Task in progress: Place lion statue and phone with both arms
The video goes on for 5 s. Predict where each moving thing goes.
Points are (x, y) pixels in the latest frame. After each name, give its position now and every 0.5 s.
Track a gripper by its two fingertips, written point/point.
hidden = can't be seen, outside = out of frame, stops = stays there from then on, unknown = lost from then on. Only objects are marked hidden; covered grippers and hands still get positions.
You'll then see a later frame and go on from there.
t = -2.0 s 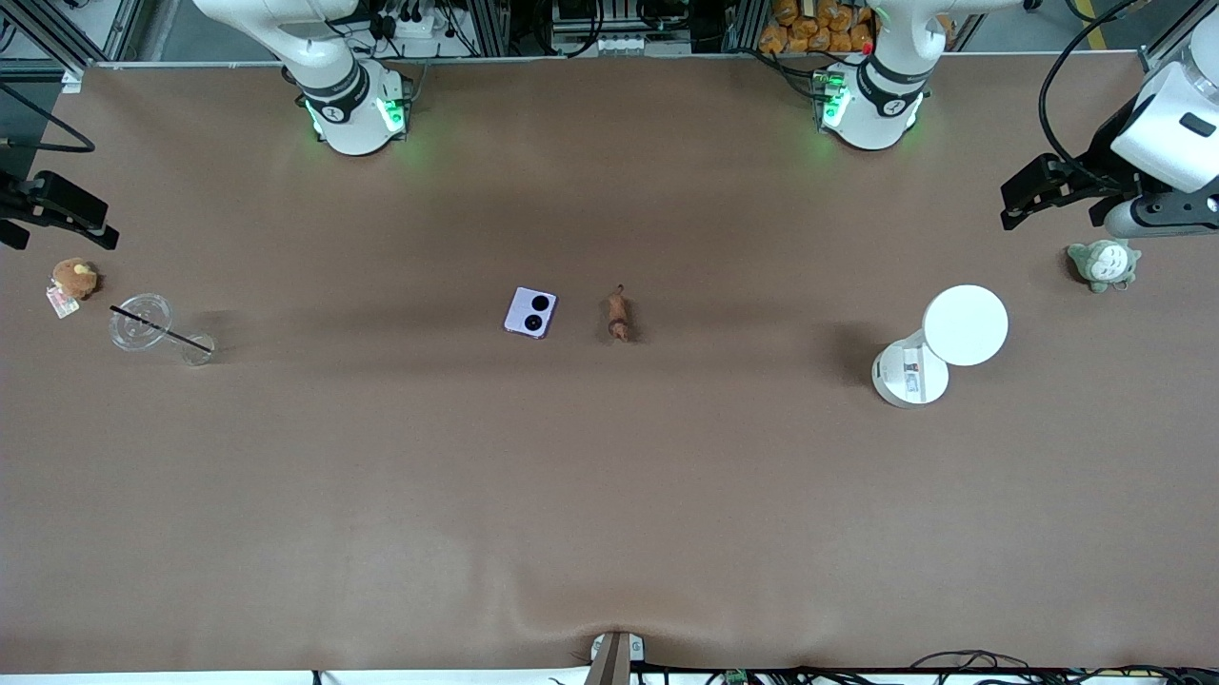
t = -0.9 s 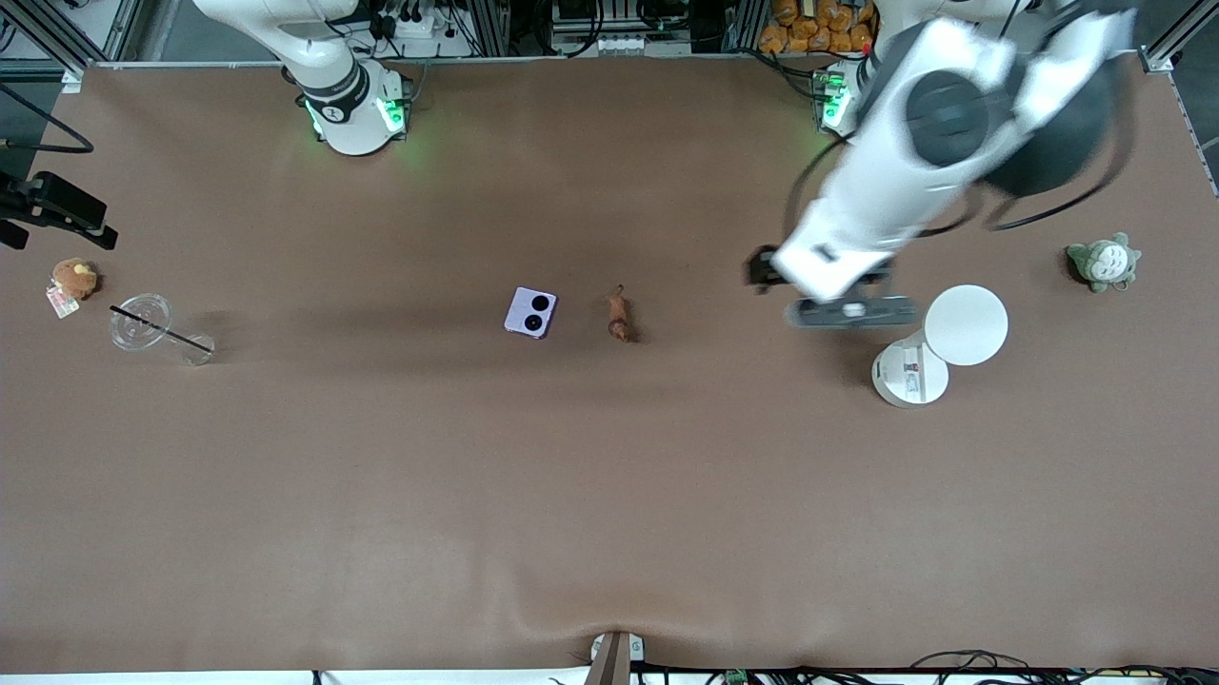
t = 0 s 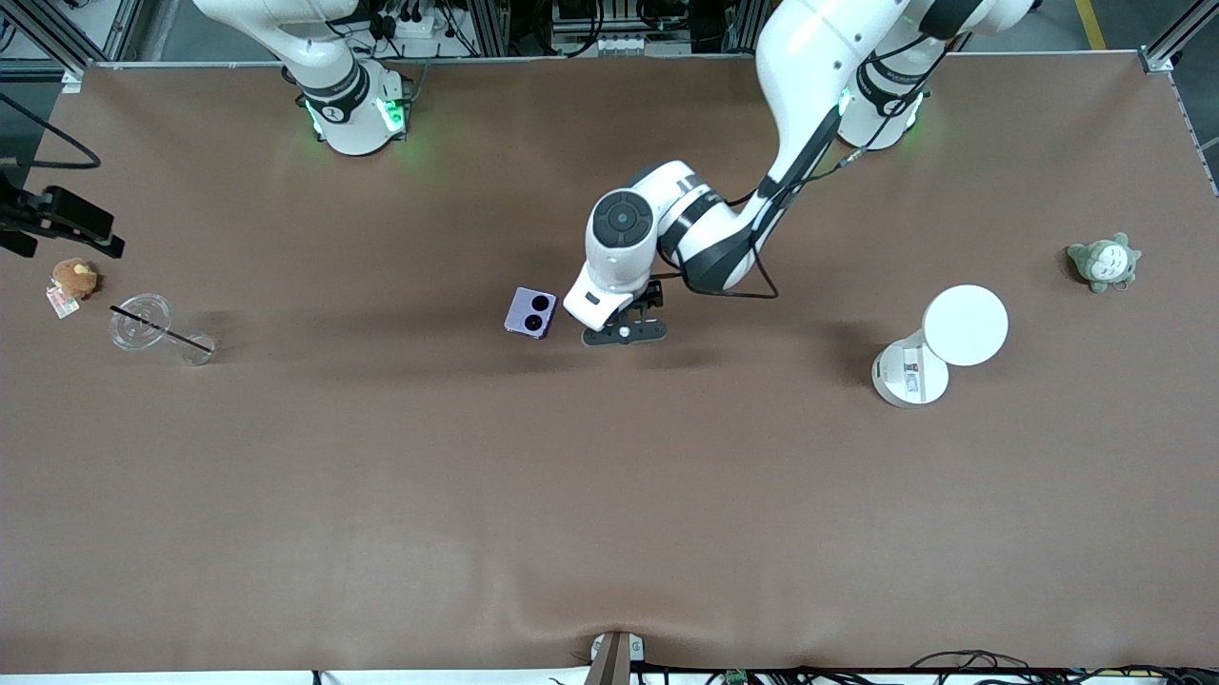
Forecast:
robot's left gripper: (588, 317)/(638, 311) (598, 319)/(633, 316) (619, 339)/(638, 337) (718, 396)/(739, 396) (799, 414)/(820, 417) (824, 395)/(844, 397) (837, 383)/(856, 386) (833, 382)/(871, 387) (843, 369)/(902, 377) (905, 315)/(984, 318) (954, 257)/(1041, 256)
robot's right gripper: (38, 249)/(119, 250) (114, 261)/(189, 259) (244, 267)/(311, 268) (380, 306)/(441, 310) (461, 321)/(517, 321) (489, 327)/(539, 335) (497, 322)/(545, 329) (497, 313)/(543, 323) (500, 312)/(545, 324) stops

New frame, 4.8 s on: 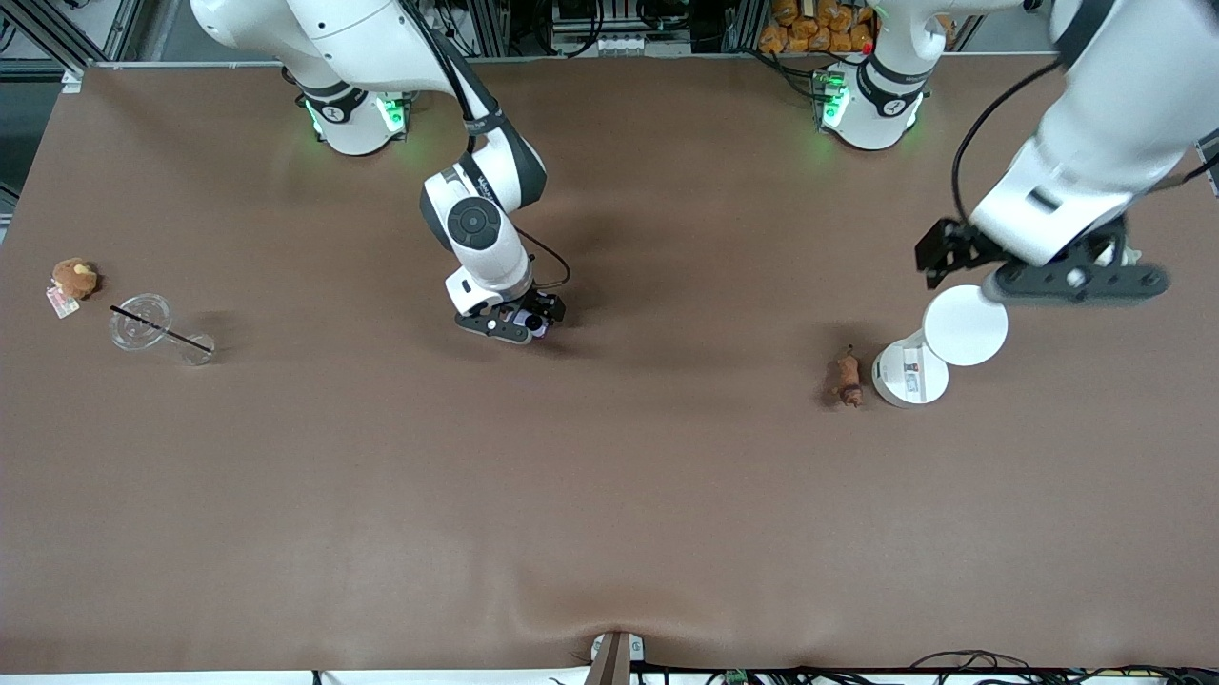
lavender flip phone: (530, 312) (530, 313) (473, 325) (333, 353) (227, 374) (246, 362) (255, 353) stops
robot's left gripper: (934, 285)/(1020, 285) (1011, 192)/(1096, 190) (1008, 172)/(1088, 169) (1014, 193)/(1094, 190) (1010, 195)/(1091, 192) (1008, 196)/(1088, 193) (1008, 196)/(1088, 193) (1007, 199)/(1087, 196) (1010, 199)/(1089, 196) stops
robot's right gripper: (506, 309)/(550, 320) (510, 310)/(548, 318) (483, 312)/(523, 324) (300, 363)/(342, 373) (206, 369)/(244, 378) (227, 358)/(264, 367) (235, 347)/(271, 356) (226, 348)/(269, 358) (114, 380)/(169, 385) (40, 343)/(116, 341) outside/(37, 203)

